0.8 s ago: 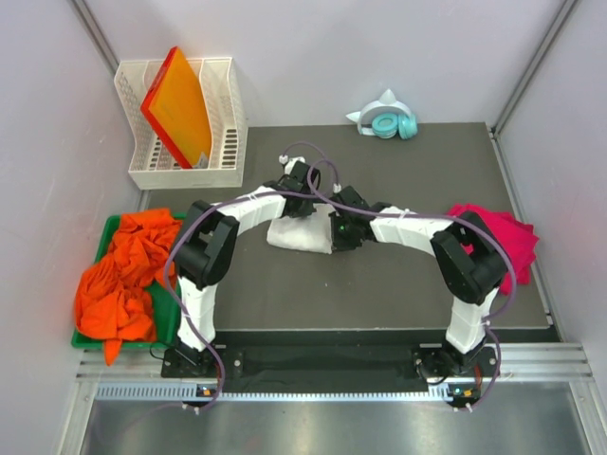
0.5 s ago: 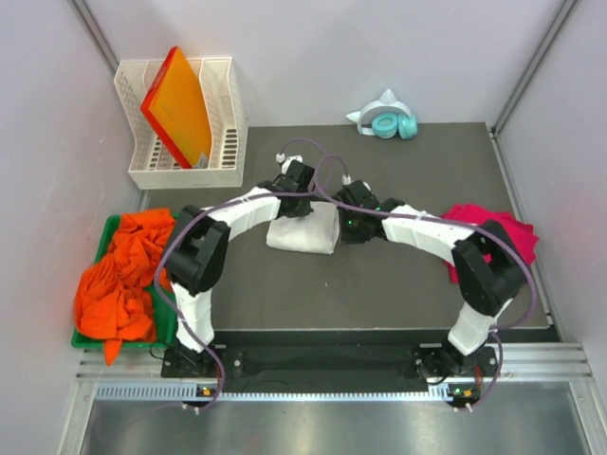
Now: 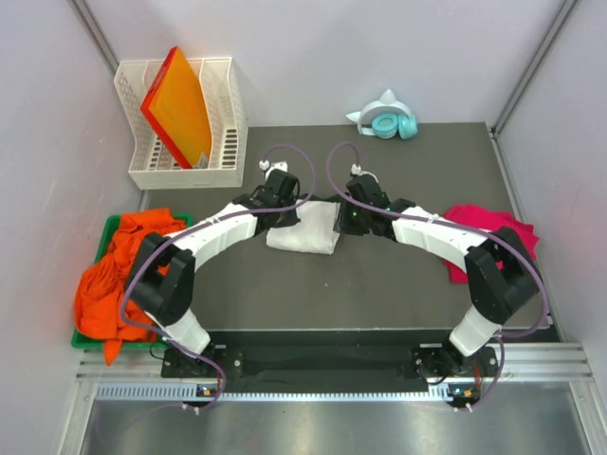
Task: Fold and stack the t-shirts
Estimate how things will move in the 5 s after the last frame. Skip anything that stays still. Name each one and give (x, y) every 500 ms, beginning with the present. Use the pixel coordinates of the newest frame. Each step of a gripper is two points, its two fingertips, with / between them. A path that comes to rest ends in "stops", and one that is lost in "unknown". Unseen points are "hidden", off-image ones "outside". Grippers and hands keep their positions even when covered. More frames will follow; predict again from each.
folded white t-shirt: (303, 227) (305, 227) (305, 227) (305, 227) (305, 227) (305, 227) (316, 228) (330, 229) (367, 222) (420, 212) (441, 225)
robot's left gripper: (292, 219)/(293, 219) (296, 230)/(296, 230) (296, 230)/(296, 230) (296, 229)/(296, 229) (295, 229)/(295, 229) (295, 229)/(295, 229) (295, 229)/(295, 229) (289, 219)/(296, 217) (285, 229)/(291, 227) (289, 235)/(294, 234) (295, 242)/(300, 241)
robot's right gripper: (335, 228)/(340, 228) (321, 223)/(342, 227) (322, 227)/(346, 231) (320, 228)/(343, 230) (318, 229)/(339, 232) (318, 231)/(336, 233) (324, 231)/(325, 232) (343, 231)/(344, 231) (381, 221)/(382, 221) (430, 209)/(432, 209) (476, 209)/(477, 209)

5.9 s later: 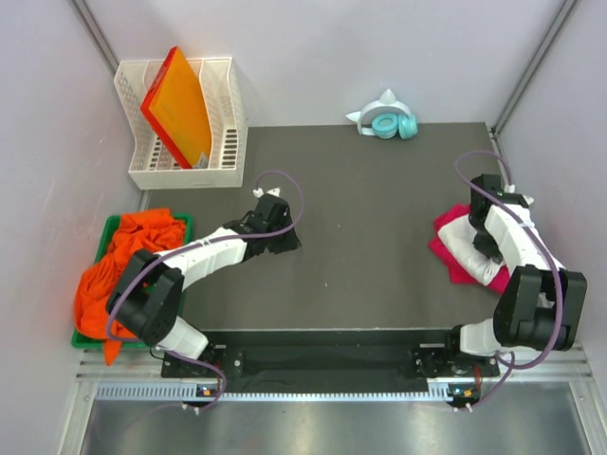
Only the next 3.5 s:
folded white t-shirt: (477, 248) (478, 249) (479, 250) (482, 253) (487, 255) stops
robot's left gripper: (296, 246)/(301, 245) (297, 247)/(302, 246) (298, 249)/(303, 248) (299, 253)/(303, 252) (296, 256)/(300, 255) (296, 257)/(301, 256) (296, 255)/(300, 254) (275, 248)/(278, 247)
robot's right gripper: (498, 261)/(499, 261) (498, 270)/(499, 271) (494, 232)/(514, 248) (477, 224)/(477, 224) (484, 255)/(484, 255) (454, 225)/(460, 233) (433, 208)/(441, 213) (363, 229)/(372, 228)

